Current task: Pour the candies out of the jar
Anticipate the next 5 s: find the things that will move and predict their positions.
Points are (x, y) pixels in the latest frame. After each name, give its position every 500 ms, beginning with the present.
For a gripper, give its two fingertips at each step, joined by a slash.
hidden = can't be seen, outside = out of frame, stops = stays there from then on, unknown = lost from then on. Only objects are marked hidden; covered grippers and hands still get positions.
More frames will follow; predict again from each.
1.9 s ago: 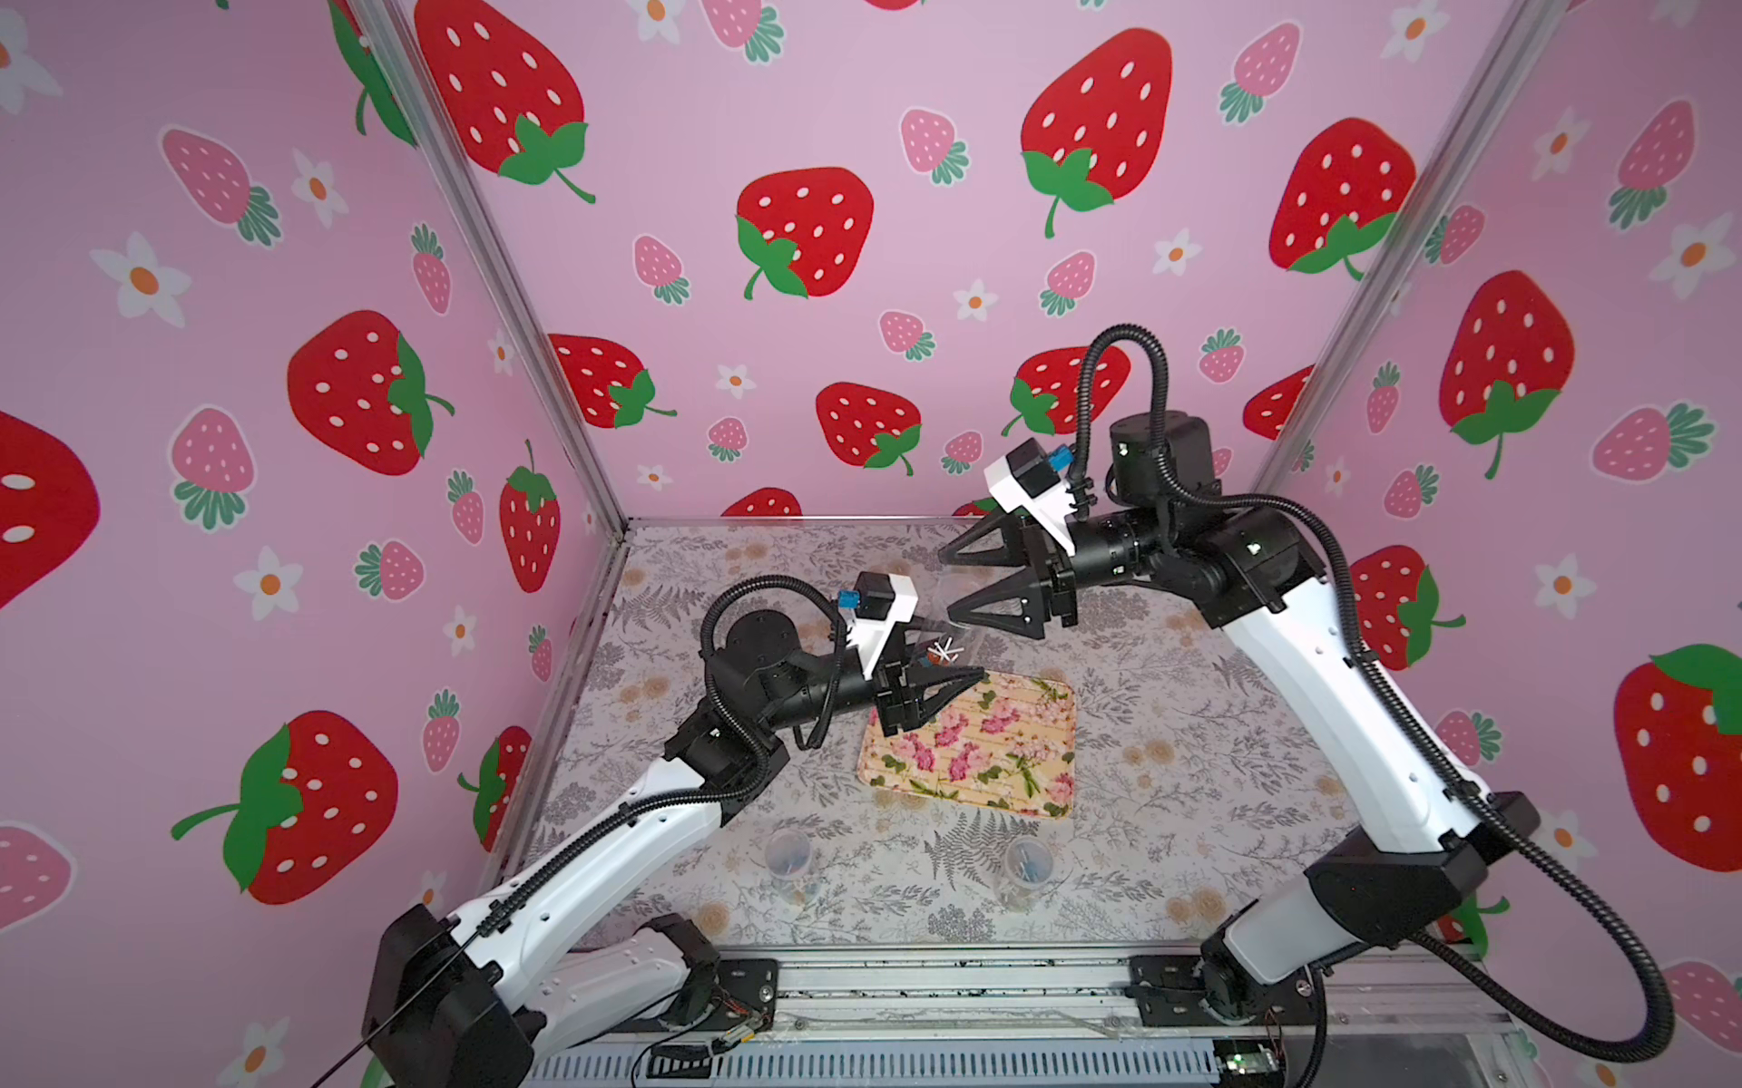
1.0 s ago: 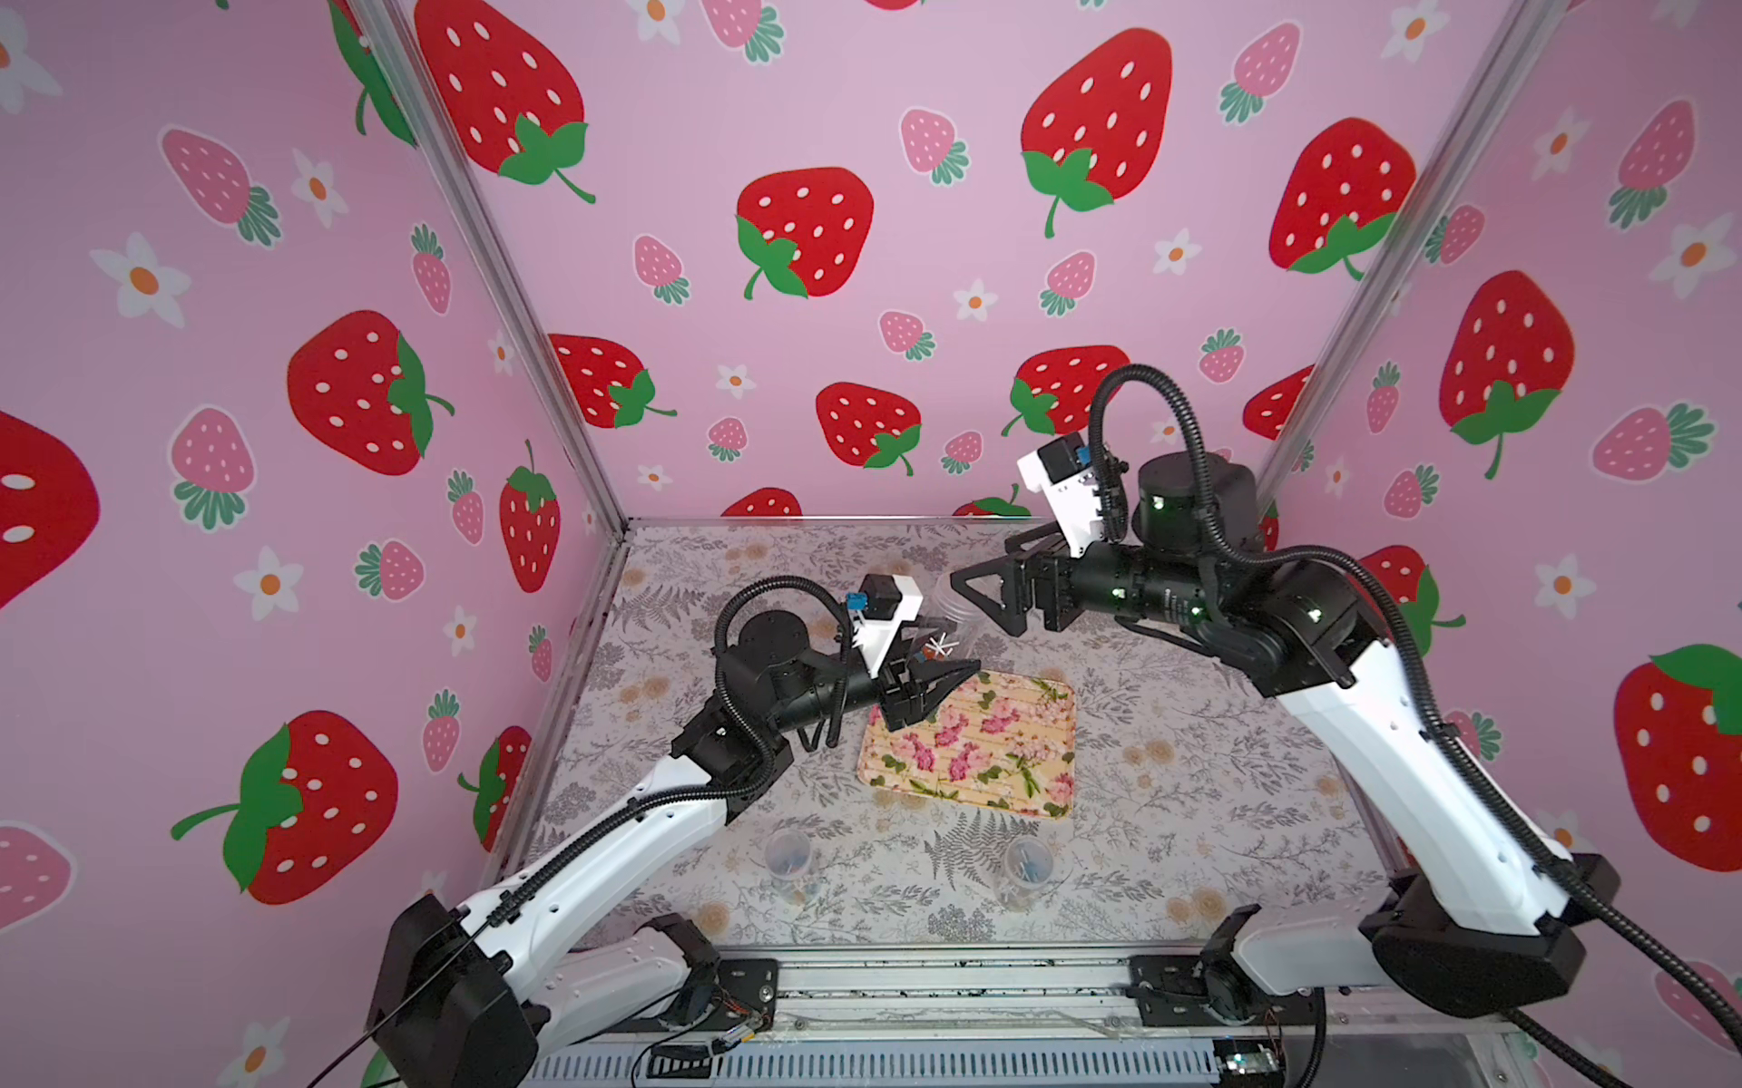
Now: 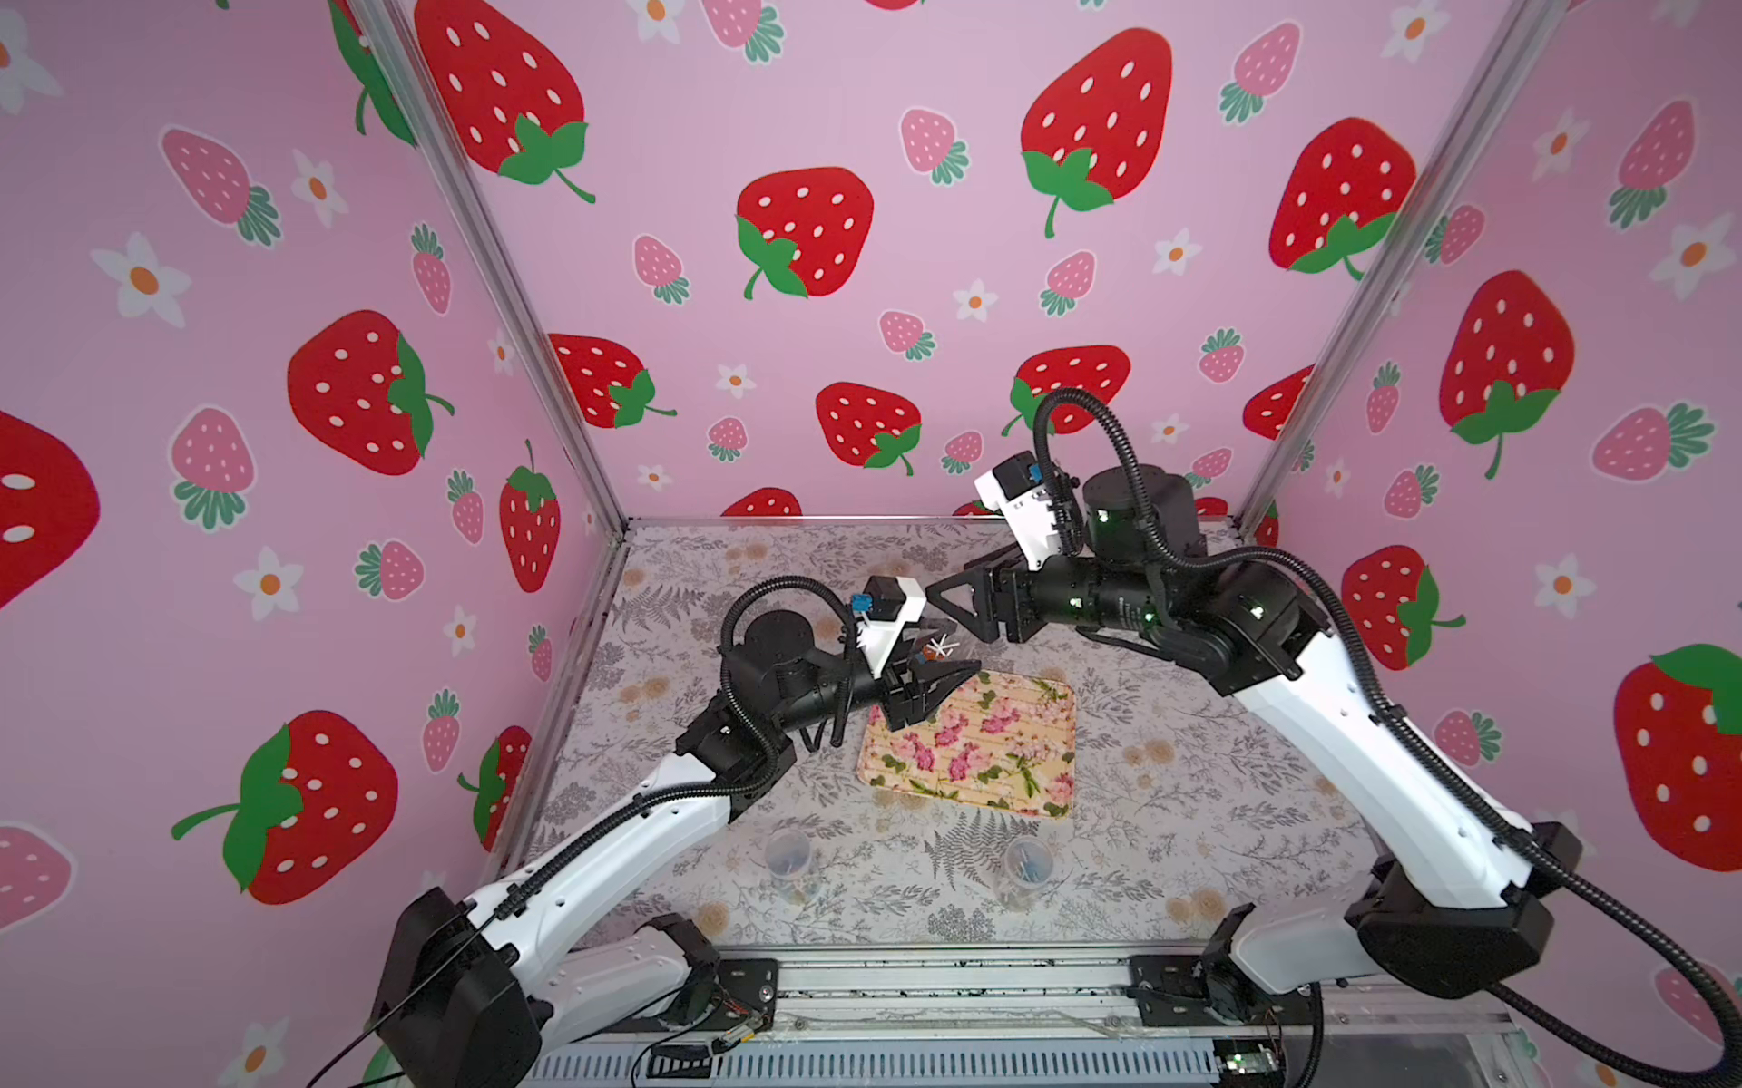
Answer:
robot's right gripper: (927, 594)/(963, 573) (932, 599)/(956, 574) (953, 601)/(946, 563) (954, 604)/(942, 562) (964, 602)/(948, 527) (959, 563)/(983, 512) (925, 591)/(963, 550) (924, 587)/(946, 562) stops

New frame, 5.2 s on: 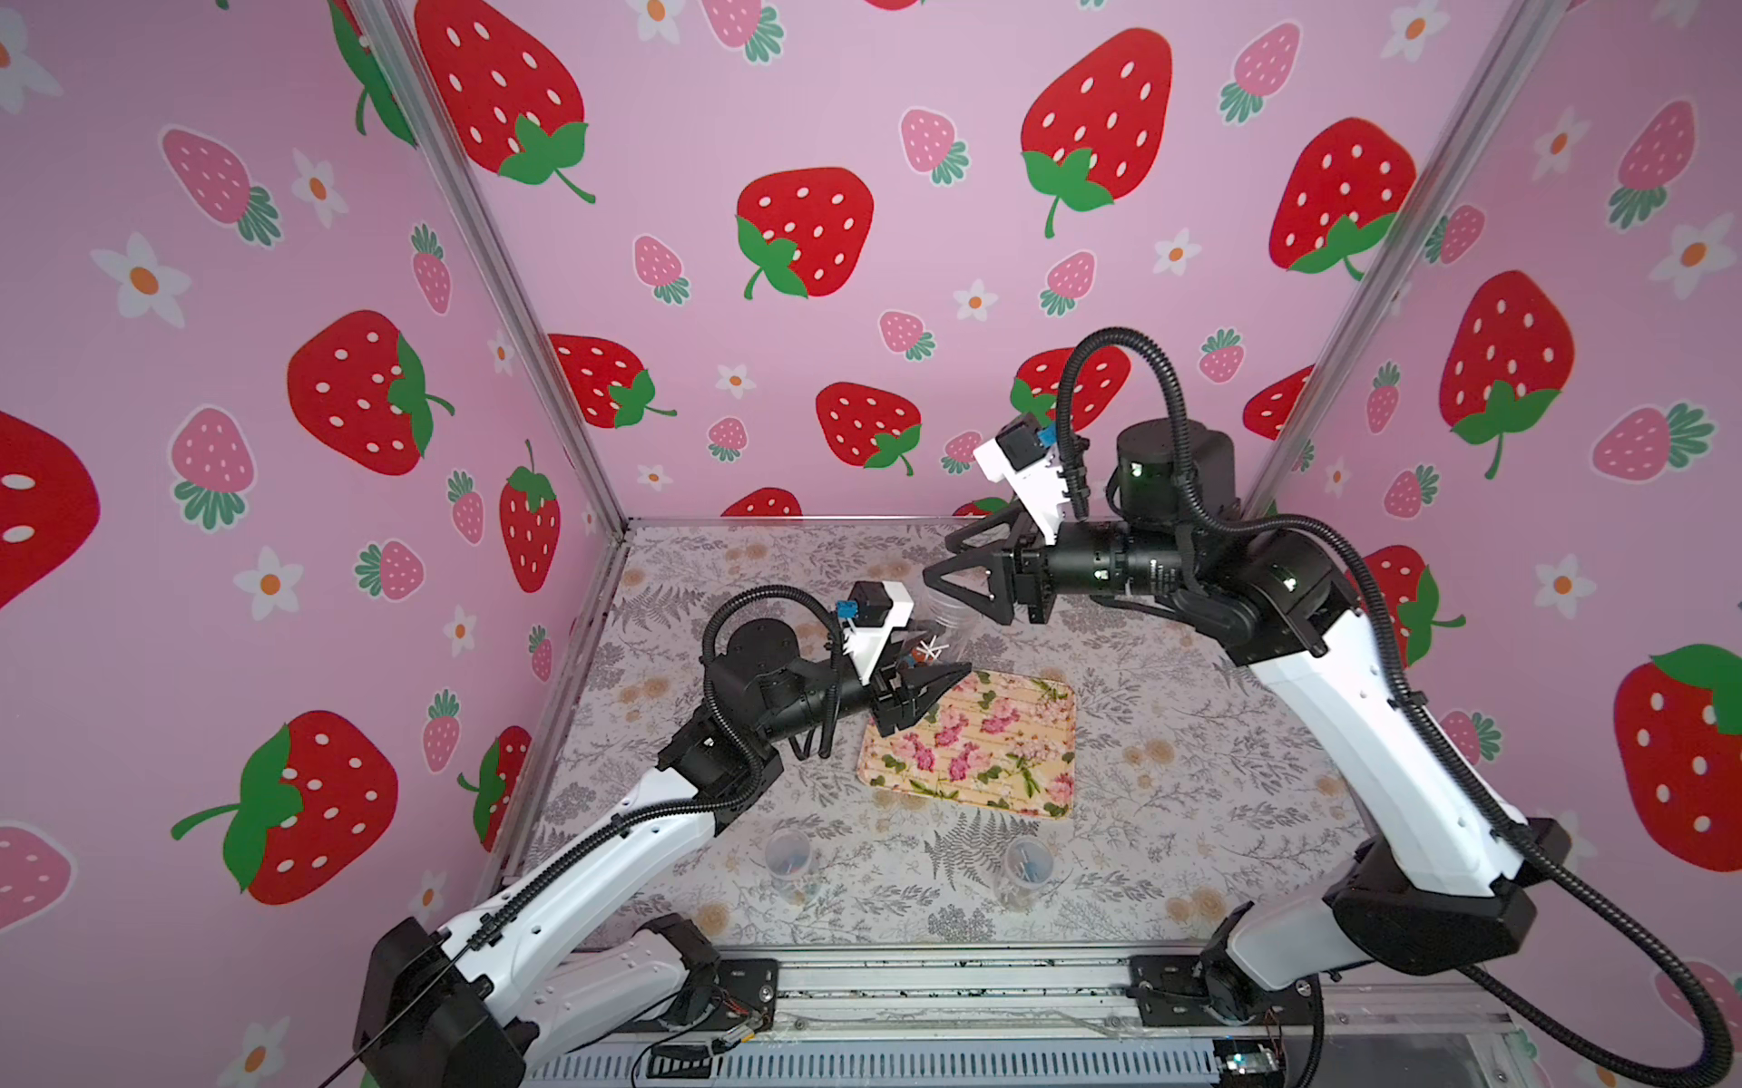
clear plastic candy jar: (939, 626) (939, 628) (939, 628) (939, 628) (938, 630) (936, 631) (925, 642) (920, 645) (920, 647) (920, 650) (927, 678)
clear plastic jar lid: (953, 596) (950, 600) (950, 599) (950, 596) (962, 576) (977, 552) (1108, 626) (1121, 729) (1113, 751) stops
robot's left gripper: (946, 628)/(969, 666) (945, 628)/(968, 666) (944, 628)/(966, 666) (944, 628)/(966, 666) (944, 625)/(966, 663) (942, 635)/(964, 673) (932, 645)/(955, 682) (926, 648)/(949, 686) (924, 652)/(947, 689) (924, 653)/(948, 690) (932, 671)/(955, 703)
robot's right gripper: (925, 578)/(946, 546) (921, 608)/(953, 566) (920, 602)/(940, 571) (921, 596)/(937, 573) (924, 589)/(940, 564) (956, 544)/(976, 519) (1094, 606)/(1131, 600) (1114, 709)/(1152, 709) (1102, 724)/(1147, 727) (1102, 701)/(1158, 708) (1116, 702)/(1173, 715)

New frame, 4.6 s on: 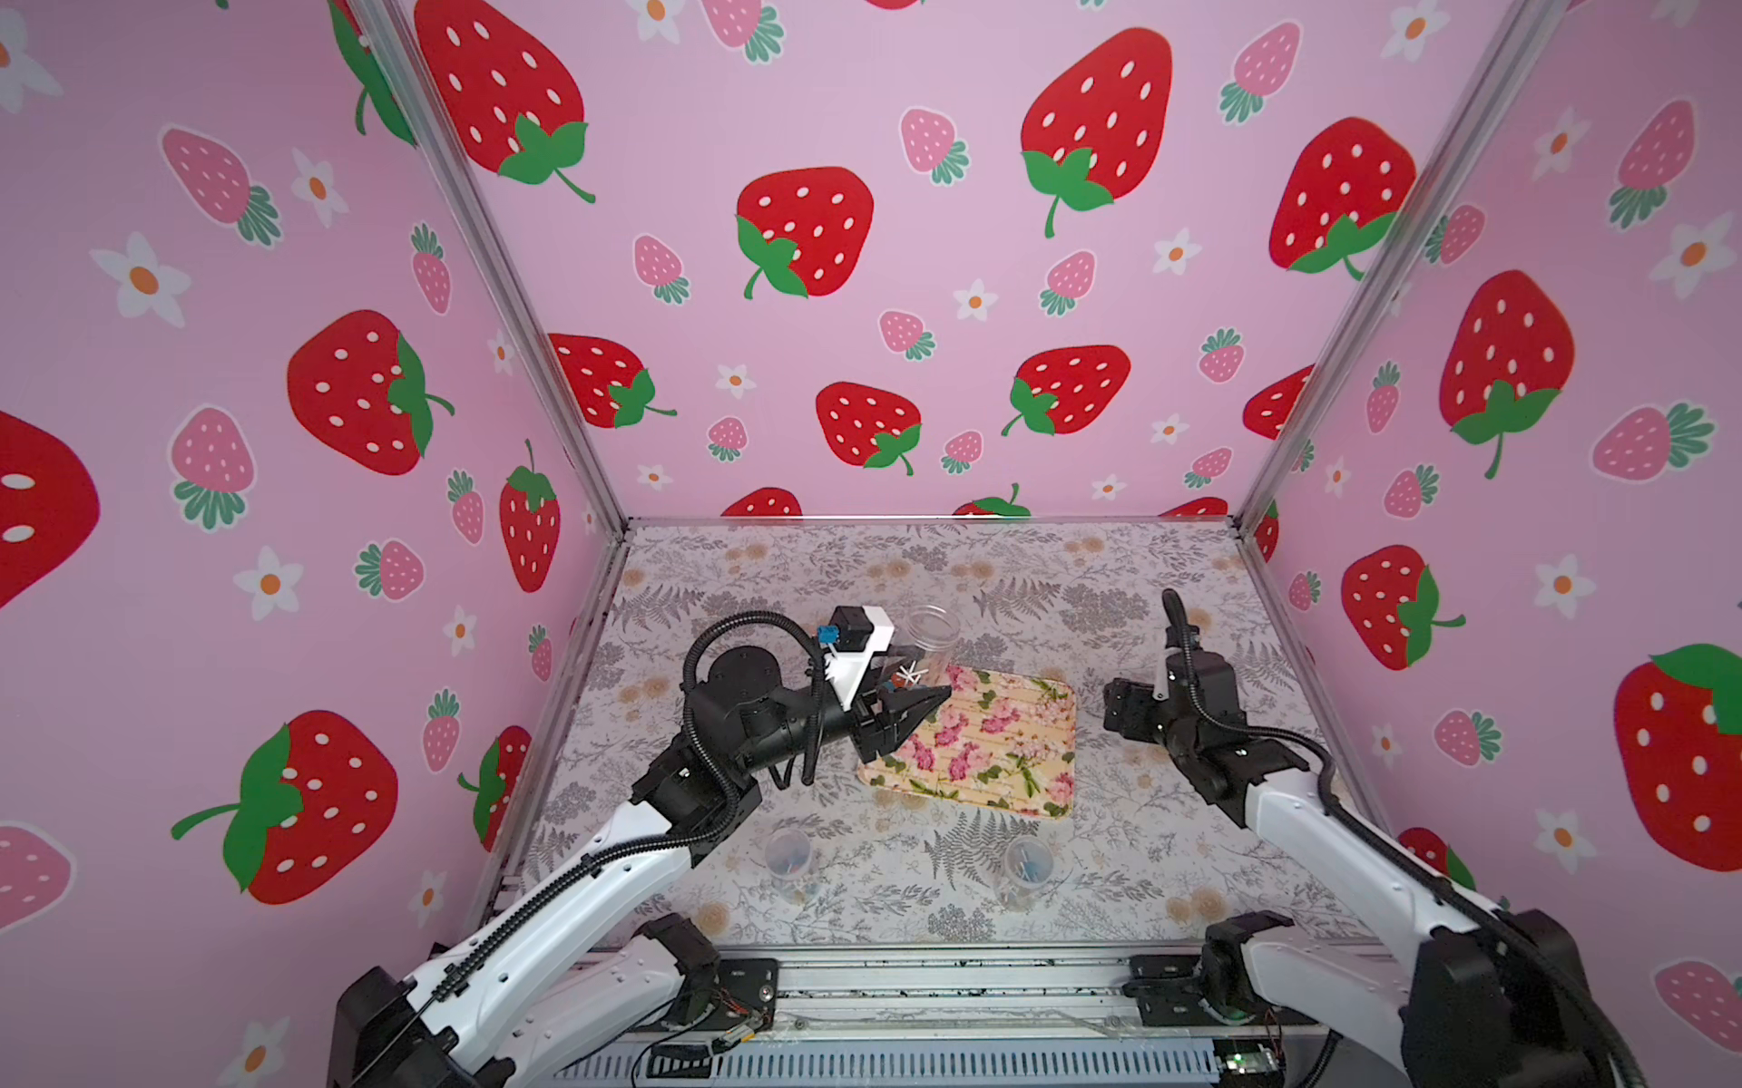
clear plastic candy jar: (920, 650) (930, 688) (945, 712) (961, 733) (986, 749) (999, 752) (1003, 750) (1007, 748) stops
robot's left gripper: (925, 654)/(948, 690) (936, 682)/(958, 712) (936, 734)/(958, 759) (953, 734)/(974, 763) (970, 737)/(988, 769) (961, 736)/(973, 772) (953, 731)/(960, 768) (944, 722)/(946, 760) (941, 718)/(939, 756) (935, 705)/(928, 743) (932, 702)/(923, 739)
robot's right gripper: (1107, 689)/(1164, 699) (1116, 708)/(1173, 723) (1111, 722)/(1166, 737) (1105, 727)/(1158, 742) (1098, 734)/(1148, 747) (1101, 744)/(1150, 759) (1101, 748)/(1150, 764) stops

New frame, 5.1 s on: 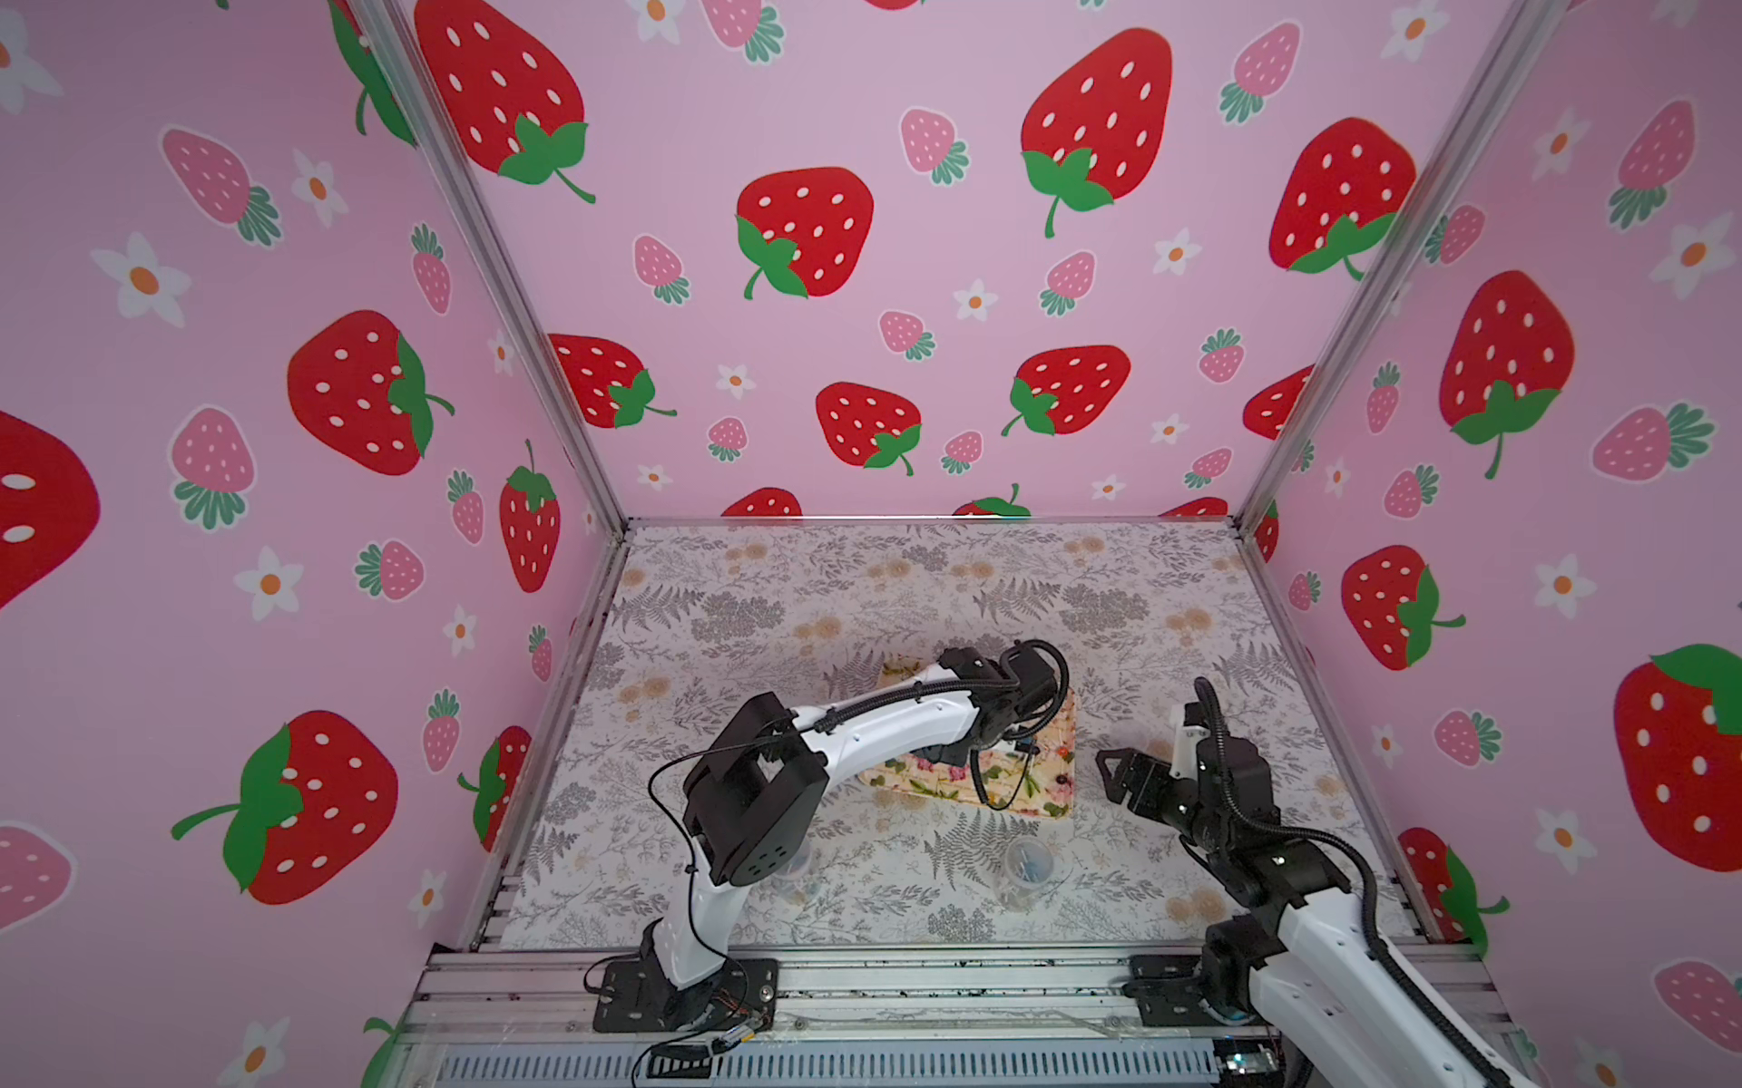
clear plastic candy jar: (1018, 751) (1023, 753) (1013, 744) (1002, 735) (991, 726) (969, 707) (960, 699) stops
robot's left gripper: (931, 701)/(922, 739) (931, 709)/(921, 746) (937, 720)/(926, 756) (923, 694)/(915, 732) (917, 669)/(923, 710) (920, 685)/(938, 727) (925, 698)/(945, 738) (924, 699)/(945, 739) (927, 699)/(947, 740) (930, 703)/(950, 744) (924, 685)/(959, 755)
robot's right gripper: (1100, 756)/(1146, 773) (1100, 756)/(1146, 774) (1101, 755)/(1147, 772) (1100, 756)/(1147, 774) (1068, 693)/(1110, 703) (1006, 643)/(1023, 640) (976, 666)/(985, 659) (977, 674)/(985, 665) (976, 683)/(983, 673) (962, 693)/(966, 688) (964, 694)/(966, 692)

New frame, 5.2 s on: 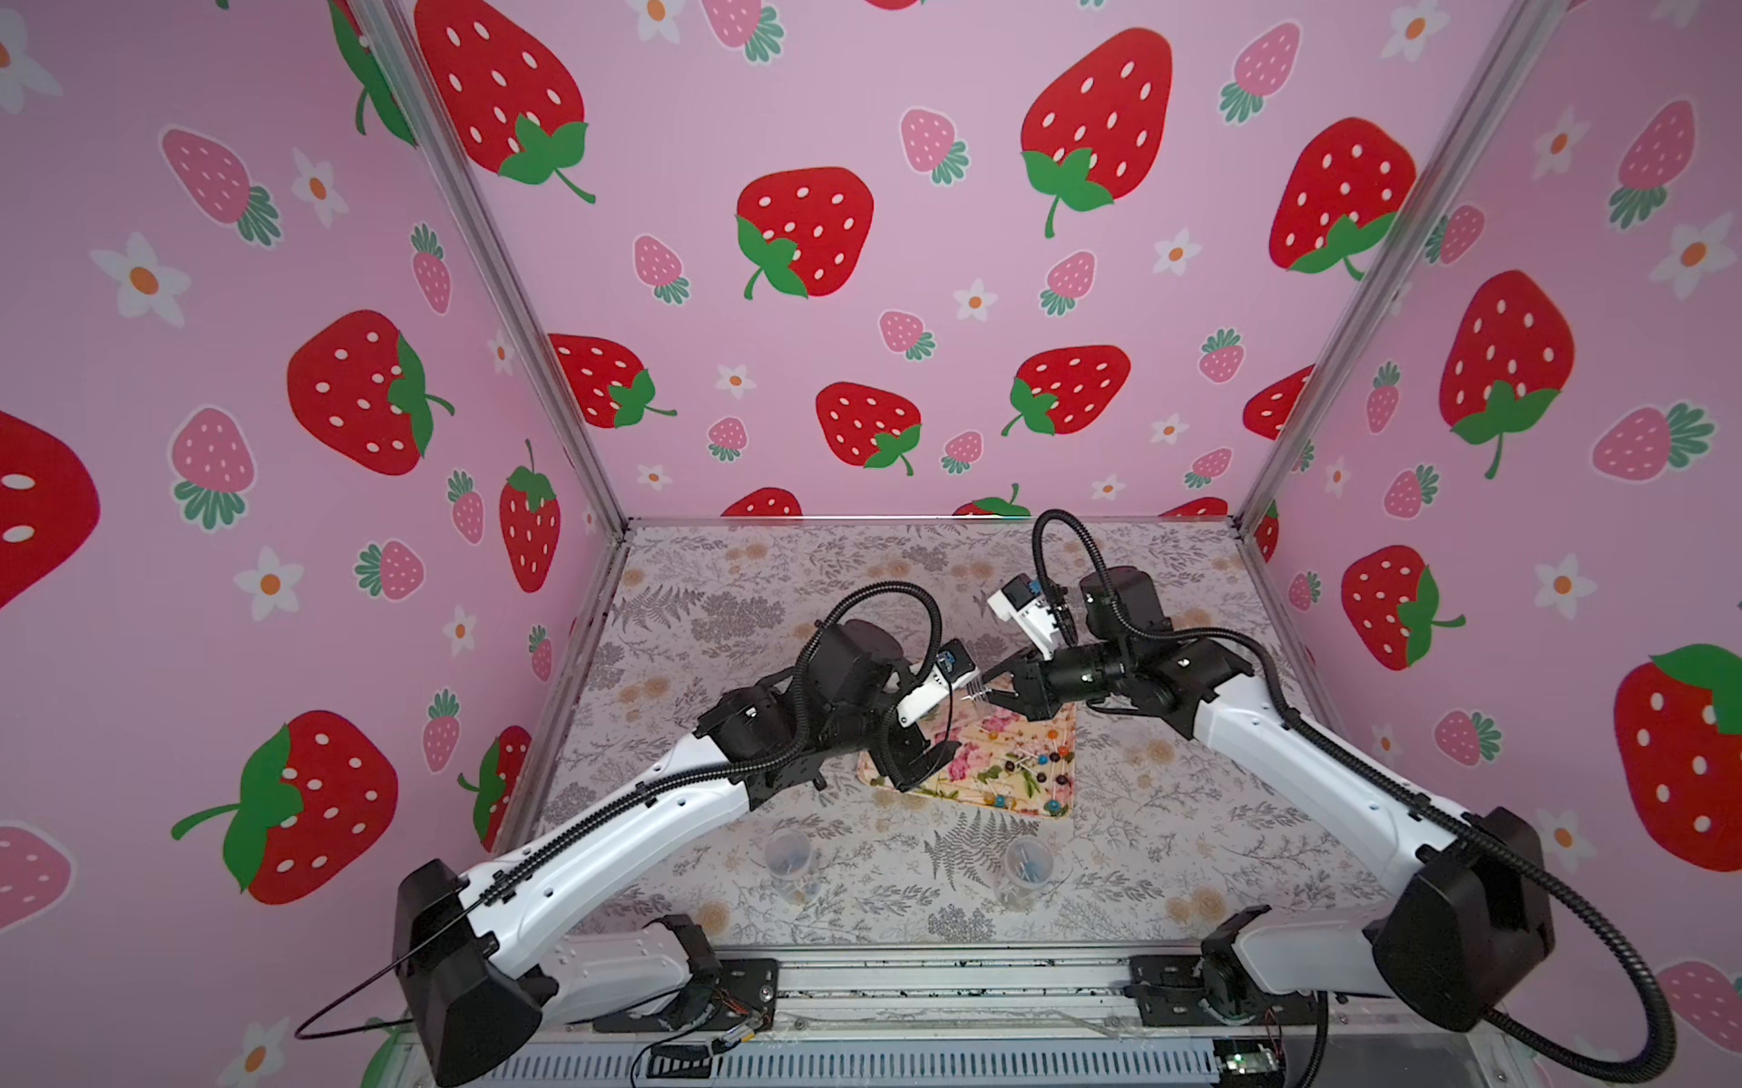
clear plastic candy jar: (961, 694) (1056, 647) stops
robot's left gripper: (915, 674)/(956, 745) (854, 678)/(912, 738) (848, 691)/(909, 744) (839, 695)/(901, 748) (839, 699)/(901, 751) (839, 700)/(901, 751) (838, 701)/(902, 749) (834, 692)/(904, 728) (848, 698)/(917, 728) (835, 699)/(906, 714) (835, 697)/(905, 709)
robot's right gripper: (969, 691)/(971, 689) (1061, 626)/(1066, 625) (1075, 622)/(1079, 620) (1062, 622)/(1067, 620) (1058, 627)/(1067, 622) (1052, 613)/(1068, 605) (1074, 584)/(1094, 575) (1075, 693)/(1101, 683) (1049, 773)/(1088, 754) (1024, 812)/(1074, 776) (1005, 864)/(1056, 819)

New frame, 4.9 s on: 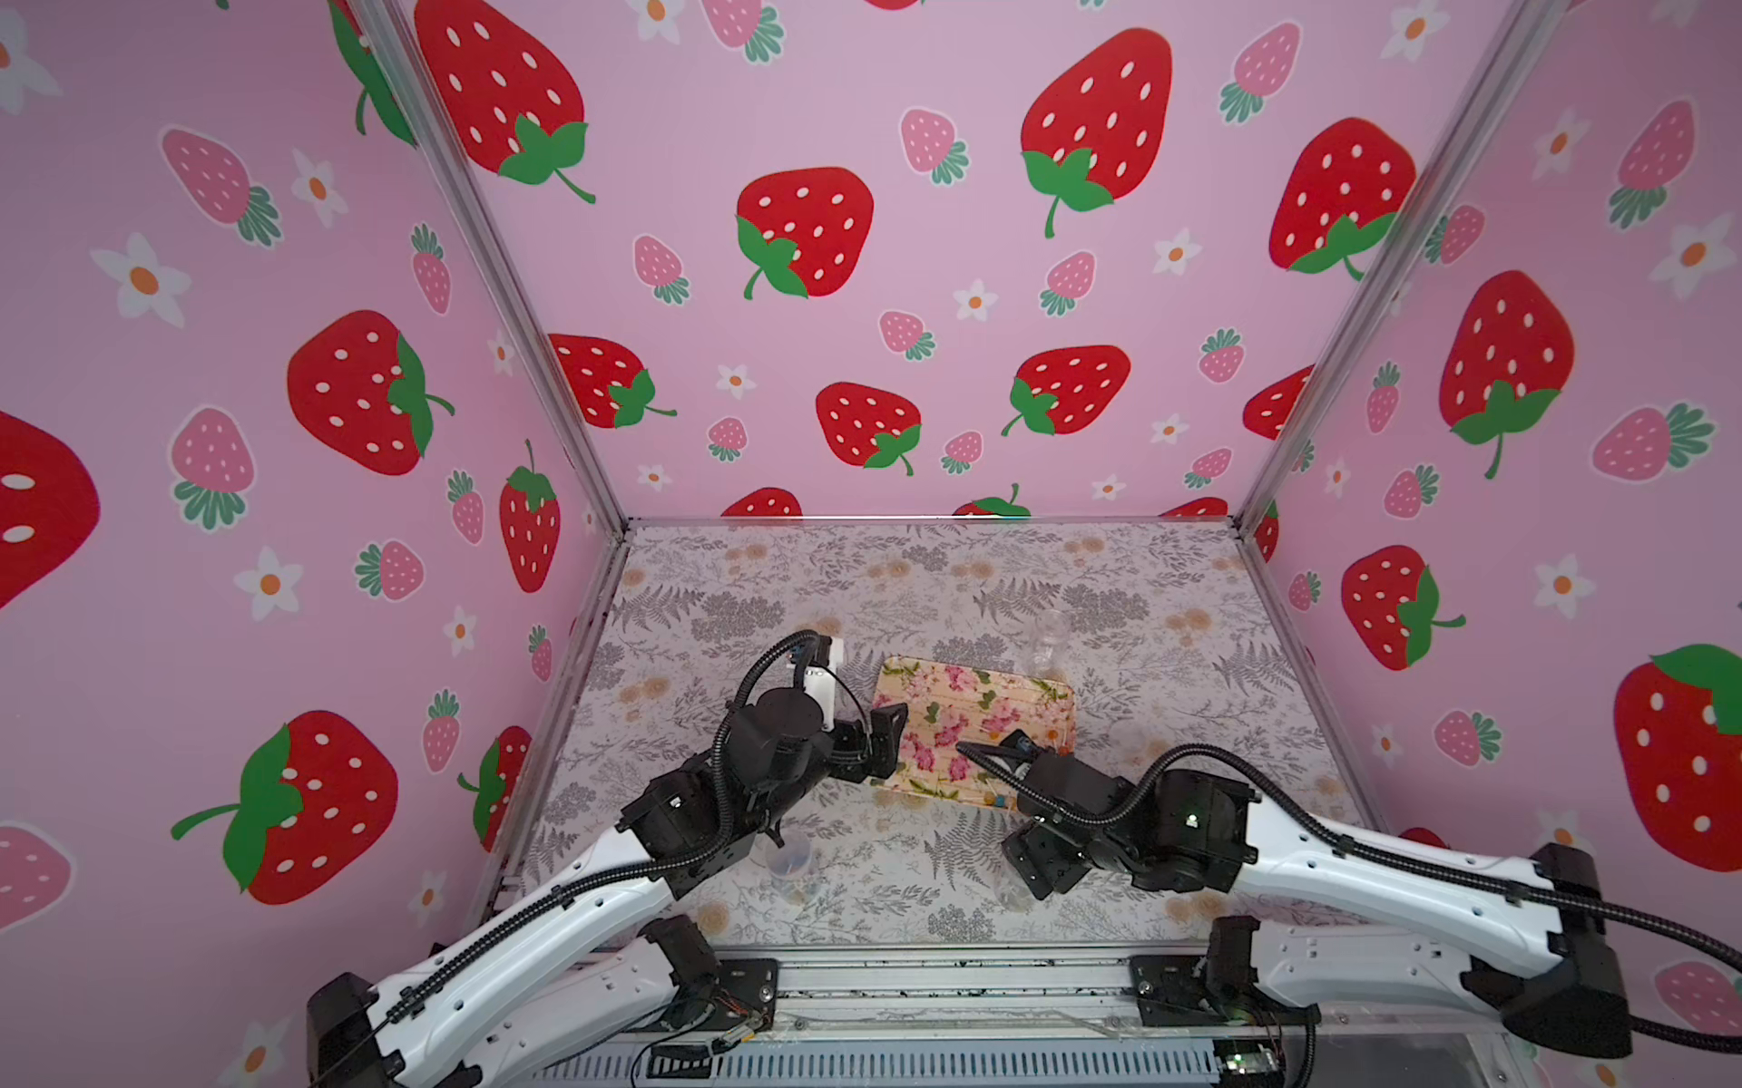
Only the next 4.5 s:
clear lidded candy jar: (1032, 862) hidden hidden hidden (996, 727) (972, 700) stops
robot's left gripper: (834, 697)/(904, 709) (833, 692)/(901, 704) (829, 689)/(896, 699) (832, 686)/(896, 699) (884, 693)/(931, 746) (933, 700)/(956, 769) (947, 700)/(966, 765) (960, 708)/(971, 760) stops
robot's right gripper: (1007, 854)/(1058, 809) (1004, 869)/(1055, 830) (1007, 873)/(1045, 844) (1005, 849)/(1041, 824) (1005, 686)/(1037, 666) (979, 681)/(999, 658) (971, 690)/(985, 668) stops

